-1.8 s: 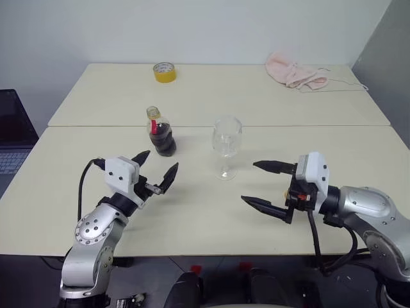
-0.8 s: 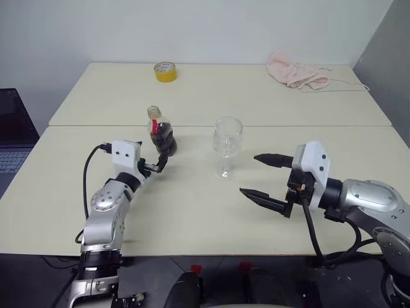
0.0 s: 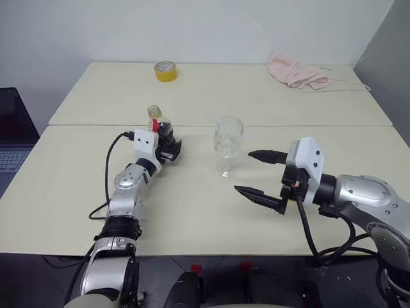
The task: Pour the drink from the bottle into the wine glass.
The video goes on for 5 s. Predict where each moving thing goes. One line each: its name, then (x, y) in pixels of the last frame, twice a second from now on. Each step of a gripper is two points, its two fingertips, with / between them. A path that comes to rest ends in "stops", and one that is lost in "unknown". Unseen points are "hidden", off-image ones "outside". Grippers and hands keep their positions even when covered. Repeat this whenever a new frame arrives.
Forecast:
plastic cola bottle: (161, 133) (165, 131) (183, 120) (202, 105) (200, 100) (199, 100) (198, 102) (198, 100) (198, 97) (196, 95) (194, 93)
left gripper: (152, 133)/(181, 140) (156, 127)/(180, 133) (172, 115)/(193, 121) (190, 98)/(210, 109) (190, 93)/(205, 109) (192, 90)/(201, 109) (198, 90)/(198, 111) (204, 88)/(196, 110) (207, 86)/(197, 107) (205, 84)/(195, 105) (203, 83)/(193, 104)
right gripper: (248, 154)/(234, 186) (247, 151)/(233, 183) (250, 139)/(233, 171) (252, 126)/(232, 156) (249, 125)/(229, 153) (249, 124)/(228, 150) (248, 123)/(227, 148) (246, 123)/(225, 148) stops

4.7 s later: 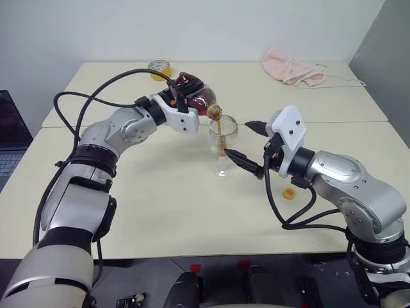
plastic cola bottle: (195, 94) (194, 93) (196, 94) (197, 94) (196, 92) (195, 90) (195, 89) (195, 88) (197, 85) (195, 89) (168, 99)
left gripper: (203, 83)/(193, 105) (202, 83)/(193, 104) (206, 83)/(194, 104) (207, 81)/(195, 103) (206, 79)/(194, 101) (205, 77)/(194, 99) (204, 76)/(194, 98) (205, 75)/(194, 97) (206, 73)/(197, 96) (201, 75)/(197, 98) (159, 97)/(179, 105)
right gripper: (244, 124)/(224, 149) (243, 125)/(222, 151) (242, 127)/(222, 153) (241, 128)/(221, 154) (241, 128)/(221, 154) (241, 128)/(221, 154) (241, 128)/(221, 155) (241, 128)/(221, 155) (241, 129)/(221, 155) (241, 130)/(221, 156) (239, 137)/(220, 166)

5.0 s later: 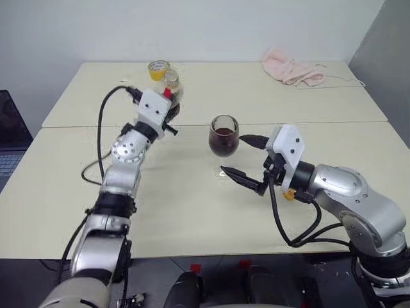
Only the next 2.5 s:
plastic cola bottle: (168, 99) (151, 134) (145, 141) stops
left gripper: (159, 97)/(179, 105) (140, 128)/(161, 132) (133, 136)/(154, 139) (130, 138)/(160, 141) (128, 144)/(161, 148) (127, 150)/(156, 155)
right gripper: (239, 137)/(220, 166) (228, 151)/(215, 187) (230, 164)/(219, 200) (229, 165)/(218, 201) (232, 164)/(220, 199) (236, 161)/(224, 195)

